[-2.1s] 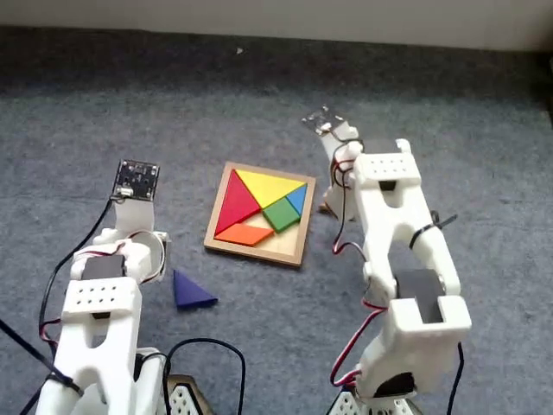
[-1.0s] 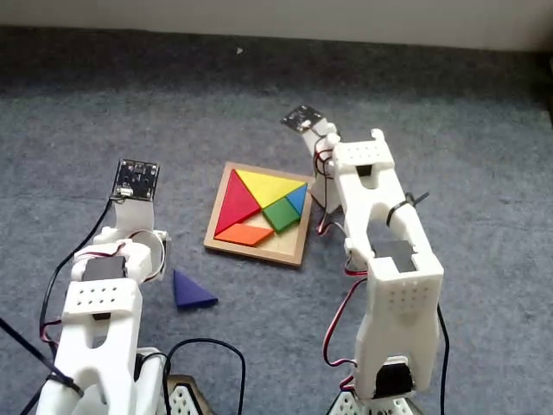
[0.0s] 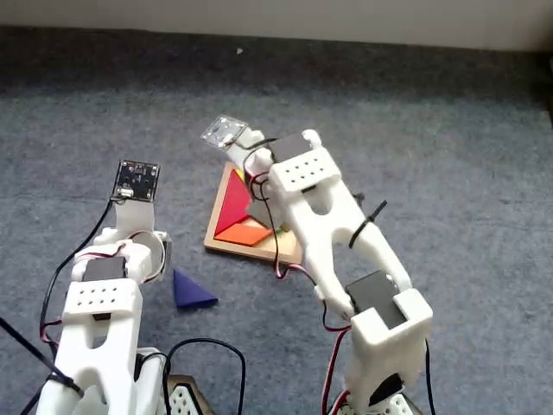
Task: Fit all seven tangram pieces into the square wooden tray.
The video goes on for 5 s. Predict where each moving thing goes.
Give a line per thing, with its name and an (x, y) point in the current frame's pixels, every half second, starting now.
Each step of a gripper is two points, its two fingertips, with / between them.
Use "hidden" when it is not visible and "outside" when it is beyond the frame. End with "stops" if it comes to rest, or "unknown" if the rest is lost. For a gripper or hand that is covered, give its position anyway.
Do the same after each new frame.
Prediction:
left gripper: (143, 271)/(160, 273) (143, 271)/(160, 273) (143, 271)/(160, 273) (143, 271)/(160, 273) (143, 271)/(160, 273) (143, 271)/(160, 273) (143, 271)/(160, 273) (135, 271)/(151, 273) (127, 271)/(142, 272) (96, 281)/(110, 279) (82, 293)/(95, 290)
right gripper: (267, 214)/(280, 202) (254, 223)/(268, 211) (251, 227)/(265, 215) (262, 218)/(276, 206) (270, 212)/(284, 200) (271, 217)/(285, 206) (273, 222)/(285, 212) (295, 241)/(306, 231) (316, 259)/(327, 251) (291, 280)/(305, 266) (258, 303)/(274, 284)

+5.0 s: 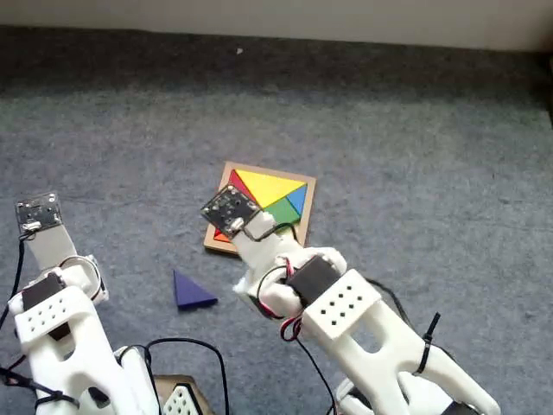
small brown triangle: hidden (257, 221) (257, 221) (257, 221) (257, 221) hidden hidden (259, 210) stops
purple triangle: (190, 292) (190, 292) hidden hidden hidden (232, 252) (268, 258) (283, 203) (288, 196) (289, 196) (290, 200)
right gripper: (258, 303)/(274, 284) (205, 314)/(221, 286) (185, 307)/(202, 281) (184, 305)/(199, 284) (188, 304)/(201, 284) (236, 267)/(247, 246) (279, 267)/(277, 246) (289, 219)/(295, 201) (297, 214)/(310, 196) (314, 199)/(333, 192) (303, 202)/(322, 195)

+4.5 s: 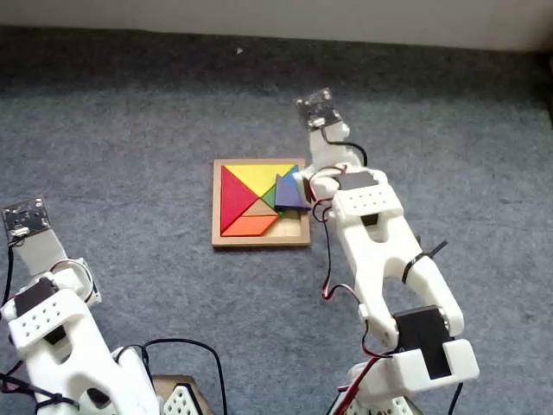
purple triangle: (289, 196) (290, 200) (291, 204) (292, 210) (290, 224) stops
left gripper: (74, 297)/(87, 292) (75, 297)/(88, 293) (75, 298)/(88, 293) (75, 298)/(88, 294) (75, 298)/(88, 294) (75, 298)/(88, 294) (76, 299)/(89, 294) (79, 295)/(92, 291) (88, 273)/(101, 270) (111, 264)/(123, 264) (137, 272)/(149, 273)
right gripper: (314, 199)/(333, 192) (303, 202)/(322, 195) (292, 206)/(312, 198) (283, 210)/(303, 201) (282, 218)/(300, 209) (283, 218)/(299, 210) (284, 224)/(297, 215) (292, 229)/(305, 221) (334, 254)/(346, 249) (364, 271)/(375, 268) (369, 274)/(381, 274)

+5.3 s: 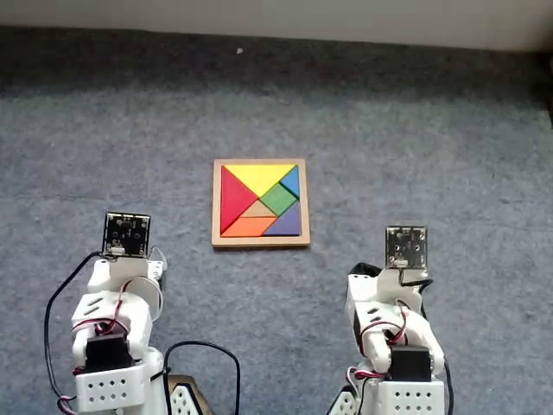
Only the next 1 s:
left gripper: (137, 273)/(149, 274) (139, 308)/(151, 309) (139, 315)/(151, 316)
right gripper: (368, 277)/(380, 278) (367, 310)/(379, 310) (366, 316)/(378, 316)

